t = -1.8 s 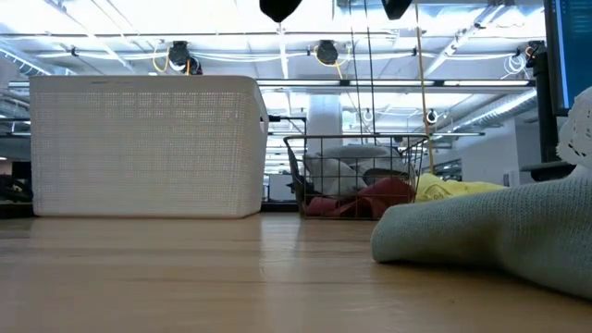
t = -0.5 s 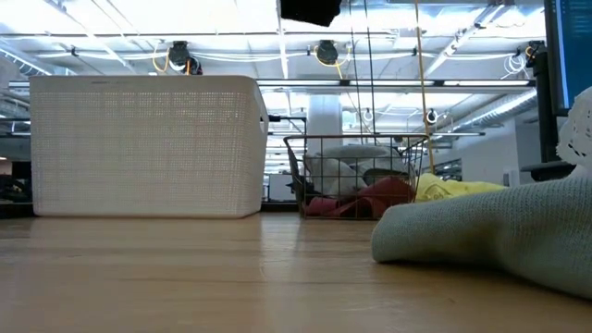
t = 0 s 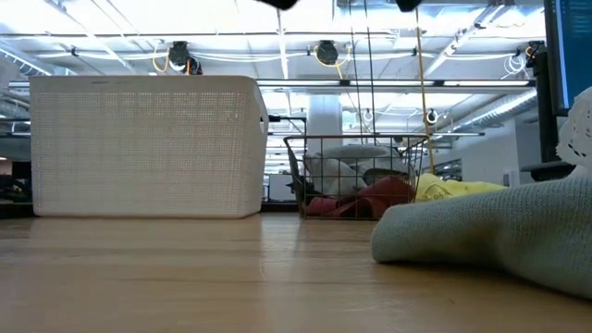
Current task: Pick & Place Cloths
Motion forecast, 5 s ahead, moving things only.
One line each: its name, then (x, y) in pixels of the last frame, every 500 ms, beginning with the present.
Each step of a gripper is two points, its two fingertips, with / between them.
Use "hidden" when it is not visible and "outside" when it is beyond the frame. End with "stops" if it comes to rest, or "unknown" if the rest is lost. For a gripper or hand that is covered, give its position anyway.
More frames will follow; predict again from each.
robot's right gripper: outside outside outside outside outside outside outside outside outside outside (510, 56)/(457, 90)

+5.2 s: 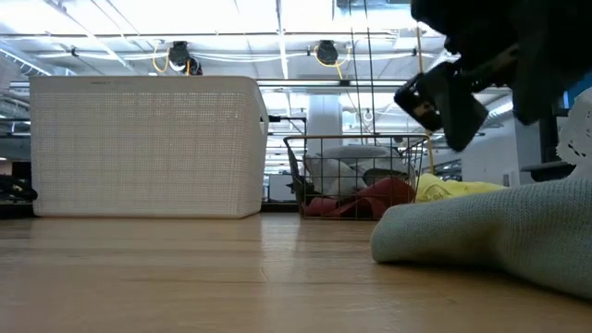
grey-green knit cloth: (507, 235) (507, 235) (485, 201) (463, 166) (398, 97) hidden (342, 13) (341, 20) (341, 28) (382, 22) (388, 18)
robot's right gripper: (516, 109)/(460, 136) (496, 189)/(429, 199) (497, 240)/(452, 239) (467, 134)/(465, 135) outside outside outside outside outside outside outside

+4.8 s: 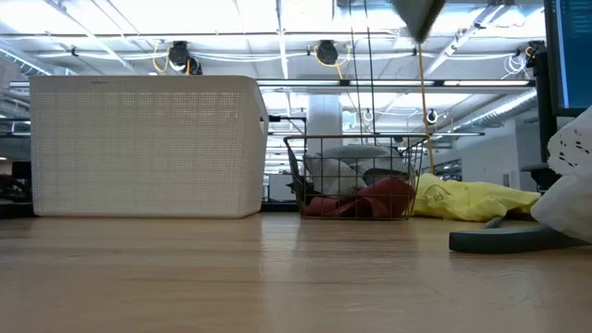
grey-green knit cloth: (419, 15) (341, 24) (357, 17) (336, 28) (337, 10) hidden hidden hidden hidden hidden hidden

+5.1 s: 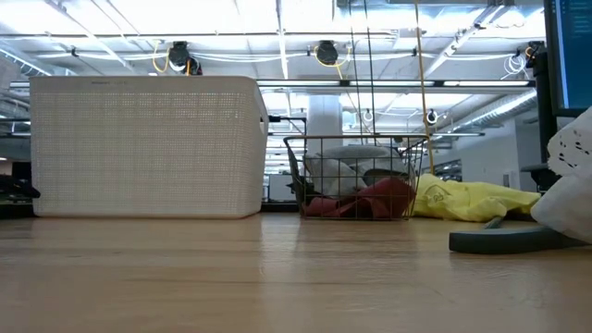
white lace cloth: (571, 180) (571, 180) (571, 180) (571, 180) (571, 180) (571, 181) (570, 185) (569, 186) (560, 145) (537, 94) (416, 78)

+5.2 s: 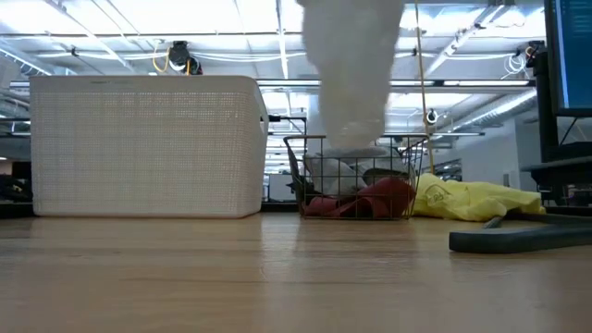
white lace cloth: (353, 65) (504, 51) (420, 46) (337, 41) (259, 24) (190, 39) (180, 69) hidden hidden hidden hidden
robot's left gripper: outside outside outside outside outside outside (216, 32)/(222, 32) (219, 102)/(225, 102) (195, 123)/(206, 124) (188, 117)/(213, 115) (219, 42)/(242, 20)
robot's right gripper: outside outside outside outside outside outside outside outside outside outside outside/(438, 4)

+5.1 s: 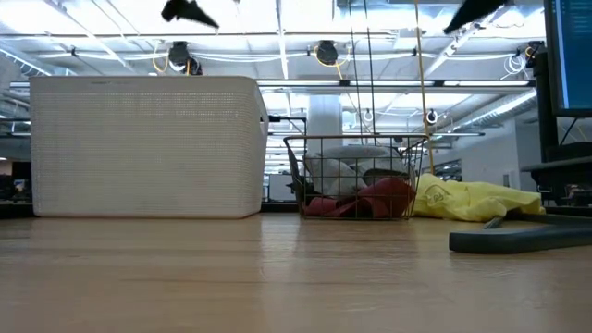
yellow cloth: (470, 199) (470, 199) (470, 199) (470, 199) (470, 199) (471, 201) (472, 200) (473, 191) (465, 155) (443, 81) (428, 28)
robot's left gripper: (222, 23)/outside outside outside outside outside outside outside outside outside outside outside
robot's right gripper: (447, 19)/(444, 22) (455, 70)/(457, 71) (457, 106)/(463, 105) (454, 142)/(461, 141) (458, 173)/(470, 169) (474, 197)/(488, 193) (473, 194)/(475, 194) (467, 164)/(469, 164) (461, 118)/(463, 119) (448, 37)/(449, 38) outside

